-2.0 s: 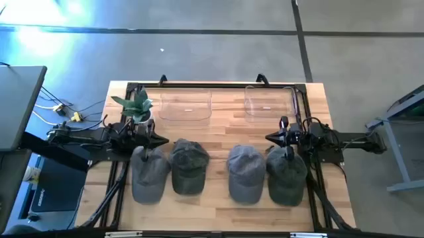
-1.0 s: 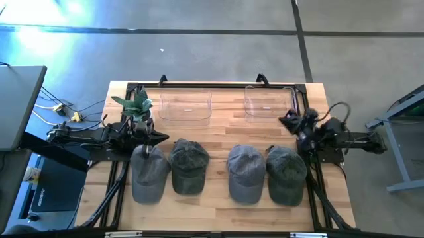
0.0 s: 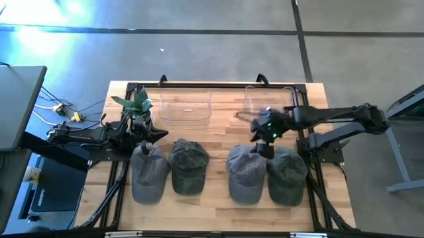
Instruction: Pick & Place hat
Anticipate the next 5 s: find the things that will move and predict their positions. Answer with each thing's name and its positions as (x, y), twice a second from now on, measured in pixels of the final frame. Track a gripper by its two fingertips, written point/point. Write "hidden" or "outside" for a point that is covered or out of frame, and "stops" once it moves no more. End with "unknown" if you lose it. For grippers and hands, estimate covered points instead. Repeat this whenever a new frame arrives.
blue-grey baseball cap: (246, 173) (244, 174) (242, 184) (235, 178) (235, 170) (233, 170) (230, 170) (237, 168) (251, 175) stops
robot's left gripper: (168, 133)/(168, 133) (173, 134)/(173, 134) (196, 140)/(196, 140) (229, 142)/(227, 148) (241, 159)/(234, 171) (234, 168)/(232, 170) (235, 161)/(235, 161) (239, 152)/(239, 152) (244, 161)/(240, 165) (247, 167)/(240, 172) (239, 176)/(236, 177)
robot's right gripper: (252, 154)/(252, 144) (251, 164)/(250, 152) (251, 174)/(251, 172) (243, 170)/(243, 170) (242, 162)/(241, 162) (256, 166)/(255, 165) (263, 172)/(254, 166) (283, 178)/(273, 175) (268, 171)/(268, 171) (264, 166)/(264, 166) (271, 167)/(271, 167)

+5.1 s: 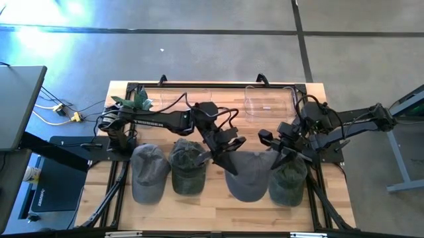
blue-grey baseball cap: (250, 174) (245, 172) (242, 171) (240, 169) (241, 167) (242, 163) (250, 145) (262, 119) (265, 97) (266, 101) (268, 104)
robot's left gripper: (238, 176)/(237, 177) (240, 166)/(240, 166) (240, 164)/(240, 164) (238, 166)/(238, 166) (239, 165)/(239, 165) (245, 159)/(244, 159) (235, 134)/(234, 138) (225, 121)/(224, 126) (210, 103)/(209, 107) (210, 97)/(208, 101) (217, 87)/(216, 92)
robot's right gripper: (273, 170)/(272, 170) (274, 178)/(264, 172) (274, 177)/(265, 170) (265, 166)/(256, 157) (259, 164)/(251, 156) (255, 164)/(255, 163) (258, 148)/(258, 148) (269, 115)/(269, 115) (262, 92)/(262, 92) (264, 101)/(264, 101) (268, 100)/(268, 98)

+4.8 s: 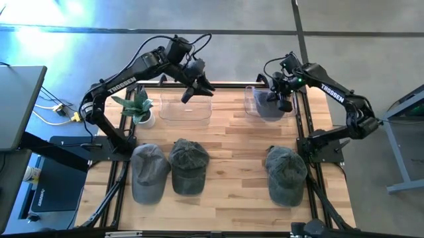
robot's left gripper: (215, 91)/(214, 95) (217, 87)/(216, 92) (218, 87)/(216, 92) (218, 87)/(216, 92) (218, 87)/(216, 92) (220, 87)/(219, 91) (224, 97)/(222, 101) (202, 129)/(200, 133) (173, 165)/(173, 169) (183, 155)/(184, 159) (178, 150)/(180, 154)
robot's right gripper: (267, 101)/(267, 100) (270, 101)/(269, 95) (269, 98)/(270, 92) (272, 95)/(273, 87) (277, 90)/(280, 79) (263, 89)/(267, 82) (258, 125)/(262, 117) (252, 147)/(254, 137) (248, 159)/(248, 147) (229, 170)/(228, 158) (199, 156)/(201, 146)

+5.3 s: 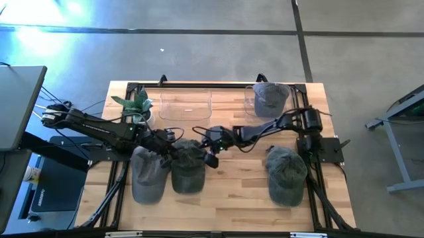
dark green baseball cap: (188, 166) (193, 167) (203, 169) (219, 183) (229, 190) (231, 196) (220, 197) (206, 194) (203, 184) (205, 170) (211, 172)
robot's left gripper: (177, 151)/(179, 157) (181, 152)/(181, 160) (190, 143)/(188, 154) (206, 156)/(202, 167) (214, 157)/(209, 168) (218, 178)/(208, 185) (200, 186)/(197, 187) (188, 174)/(188, 174) (195, 158)/(194, 158) (190, 145)/(190, 145) (189, 151)/(187, 152)
robot's right gripper: (197, 158)/(198, 149) (195, 162)/(195, 162) (202, 164)/(202, 164) (215, 169)/(215, 169) (232, 184)/(232, 184) (233, 180)/(232, 180) (242, 180)/(242, 180) (235, 181)/(234, 181) (231, 182)/(223, 172) (234, 192)/(224, 182) (224, 171)/(224, 171)

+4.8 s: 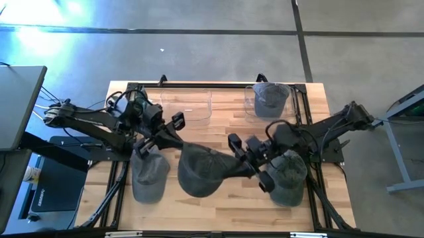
dark green baseball cap: (205, 169) (219, 175) (221, 175) (218, 176) (215, 178) (210, 181) (216, 179) (217, 178) (211, 179) (210, 180) (214, 180)
robot's left gripper: (186, 145)/(186, 145) (204, 154)/(195, 160) (210, 165)/(198, 172) (193, 175)/(193, 175) (201, 174)/(201, 174) (204, 172)/(204, 172) (210, 170)/(203, 175) (219, 161)/(211, 172) (202, 178)/(201, 179) (202, 170)/(202, 170) (207, 166)/(207, 166)
robot's right gripper: (224, 176)/(224, 175) (224, 167)/(223, 166) (225, 168)/(224, 168) (233, 182)/(232, 181) (231, 184)/(224, 176) (229, 183)/(228, 182) (223, 170)/(222, 170) (223, 170)/(223, 170) (227, 175)/(226, 174) (237, 189)/(230, 182) (225, 175)/(225, 174)

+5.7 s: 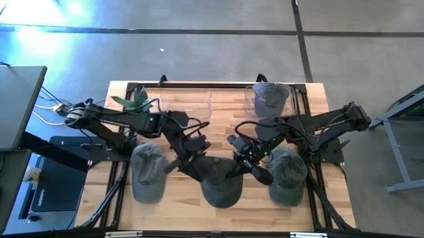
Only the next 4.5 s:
dark green baseball cap: (219, 180) (214, 162) (195, 123) (187, 99) (185, 103) (187, 107) (189, 109) (191, 109) (193, 110) (196, 110)
robot's left gripper: (207, 178)/(202, 182) (199, 162)/(199, 162) (189, 125)/(189, 125) (179, 97)/(179, 97) (177, 103)/(177, 103) (179, 105)/(178, 109) (177, 102)/(176, 105) (177, 100)/(177, 101) (185, 95)/(184, 101) (192, 98)/(190, 109)
robot's right gripper: (227, 177)/(227, 176) (220, 154)/(220, 154) (195, 114)/(195, 113) (189, 95)/(189, 94) (188, 99)/(188, 99) (190, 101)/(190, 100) (196, 109)/(195, 105) (196, 106)/(196, 104) (196, 107)/(196, 107) (196, 108)/(196, 108)

